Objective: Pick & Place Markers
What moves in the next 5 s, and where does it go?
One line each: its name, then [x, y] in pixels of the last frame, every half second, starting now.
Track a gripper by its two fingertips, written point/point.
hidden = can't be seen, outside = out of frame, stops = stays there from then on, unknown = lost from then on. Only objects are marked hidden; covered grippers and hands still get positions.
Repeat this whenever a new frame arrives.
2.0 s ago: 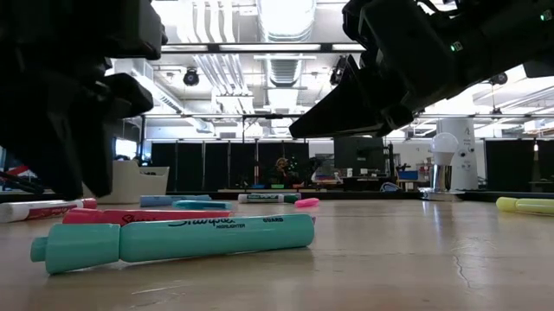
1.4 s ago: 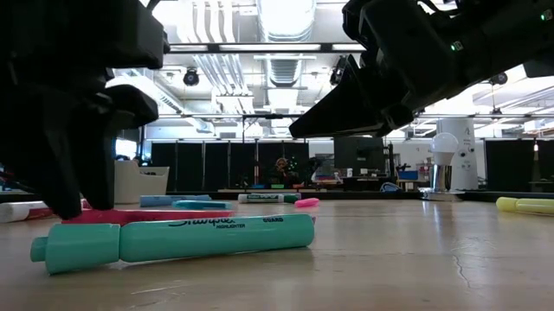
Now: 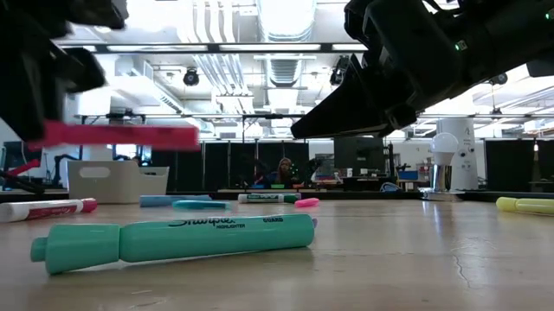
red highlighter: [113, 136] [4, 108] hidden hidden hidden hidden hidden hidden hidden hidden hidden
purple pen: [270, 222] [270, 222] [270, 222] [270, 222] [270, 222] [270, 222] [270, 222] [270, 222] [270, 222] [266, 210] [260, 194]
robot's left gripper: [49, 142]/[39, 139] outside outside outside outside outside [151, 59]/[147, 56] [217, 87]/[217, 87] [209, 104]/[209, 104] [186, 96]/[186, 96] [184, 105]/[184, 105]
robot's right gripper: [294, 134]/[294, 134] [295, 134]/[295, 134] [295, 134]/[295, 134] [295, 134]/[295, 134] [295, 134]/[295, 134] [295, 135]/[295, 135] [295, 135]/[296, 135] [299, 143]/[299, 143] [292, 140]/[294, 141] [289, 206]/[294, 206] [281, 235]/[283, 233]

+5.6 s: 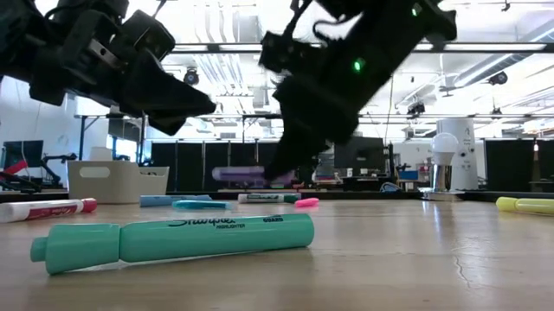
purple pen: [254, 175] [235, 116] [235, 116] [213, 114] hidden hidden hidden hidden hidden hidden hidden
robot's left gripper: [210, 106]/[205, 101] [213, 115]/[208, 108] [211, 116]/[209, 115] [203, 109]/[203, 108] [140, 116]/[141, 117] [124, 155]/[126, 156] [124, 151]/[130, 154] [183, 148]/[183, 148] [192, 166]/[194, 166] [196, 191]/[199, 193] [188, 206]/[189, 208]
robot's right gripper: [267, 179]/[269, 177] [251, 120]/[253, 119] [249, 119]/[252, 119] [260, 130]/[269, 127] [262, 132]/[271, 130] [262, 133]/[271, 130] [267, 130]/[276, 126] [270, 164]/[270, 164] [278, 176]/[279, 176] stops

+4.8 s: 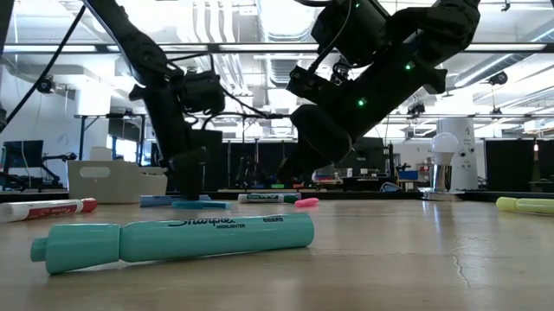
blue highlighter: [176, 200] [156, 175] [58, 130] hidden hidden hidden hidden hidden hidden hidden hidden
robot's left gripper: [190, 200]/[193, 202] [186, 186]/[187, 187] [85, 135]/[86, 133] outside outside outside [117, 87]/[112, 83] [28, 159]/[19, 156] outside outside outside
robot's right gripper: [278, 178]/[279, 178] [278, 178]/[279, 178] [282, 182]/[282, 181] [282, 182]/[282, 182] [285, 185]/[285, 185] [286, 179]/[286, 179] [291, 165]/[291, 165] [317, 155]/[317, 155] stops

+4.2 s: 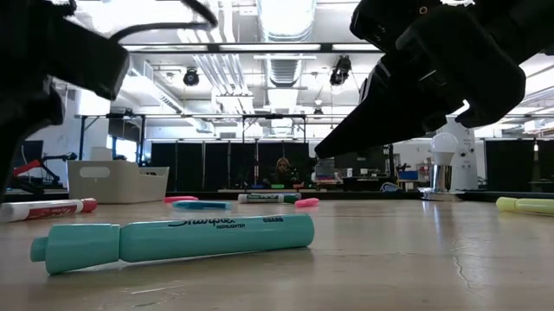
robot's left gripper: outside outside [65, 133]/[65, 133] outside outside outside outside outside outside outside [45, 52]/[45, 52]

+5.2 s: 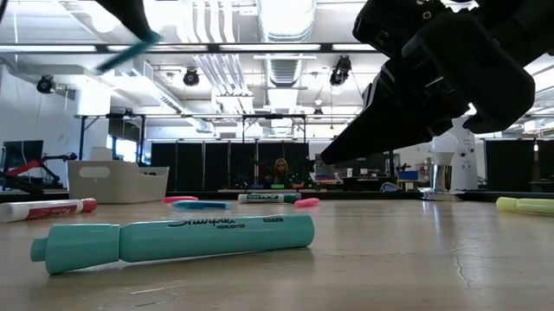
teal pen: [128, 54] [131, 125] [132, 166] hidden hidden hidden hidden hidden hidden hidden hidden
yellow highlighter: [533, 206] [533, 206] [533, 206] [533, 206] [533, 206] [533, 206] [507, 187] [440, 141] [373, 94] [323, 60] [297, 45]
robot's left gripper: [142, 38]/[142, 38] [145, 110]/[145, 110] [133, 167]/[134, 168] [148, 142]/[152, 144] [189, 88]/[189, 88] [184, 99]/[184, 99] [185, 107]/[185, 107] [188, 111]/[188, 111] [187, 91]/[187, 91] [205, 64]/[202, 60] [255, 44]/[250, 31]
robot's right gripper: [324, 161]/[324, 161] [324, 161]/[324, 161] [324, 162]/[324, 162] [328, 143]/[328, 143] [421, 126]/[421, 127] [506, 172]/[507, 172] [516, 201]/[527, 197] [501, 211]/[505, 210] [361, 97]/[362, 102] [287, 32]/[288, 38] outside

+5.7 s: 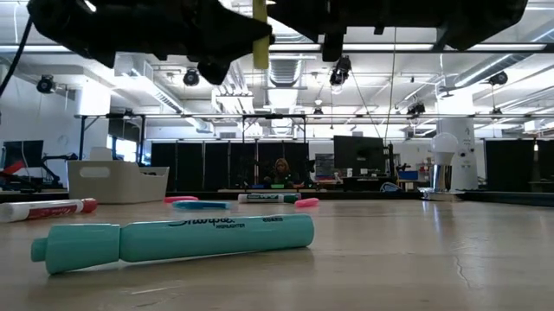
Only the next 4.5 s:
yellow highlighter: [261, 23] [135, 50] [10, 48] hidden hidden hidden hidden hidden hidden hidden
robot's left gripper: [269, 36]/[268, 32] [135, 105]/[131, 101] outside outside outside [86, 84]/[86, 84] [168, 146]/[168, 146] [180, 174]/[180, 175] [193, 185]/[191, 189] [186, 209]/[182, 213]
robot's right gripper: outside/[261, 7] [274, 13]/[281, 27] [278, 25]/[284, 35] [281, 37]/[286, 46] [282, 44]/[287, 51] [307, 70]/[308, 72] [331, 86]/[331, 86] [327, 78]/[327, 79] stops

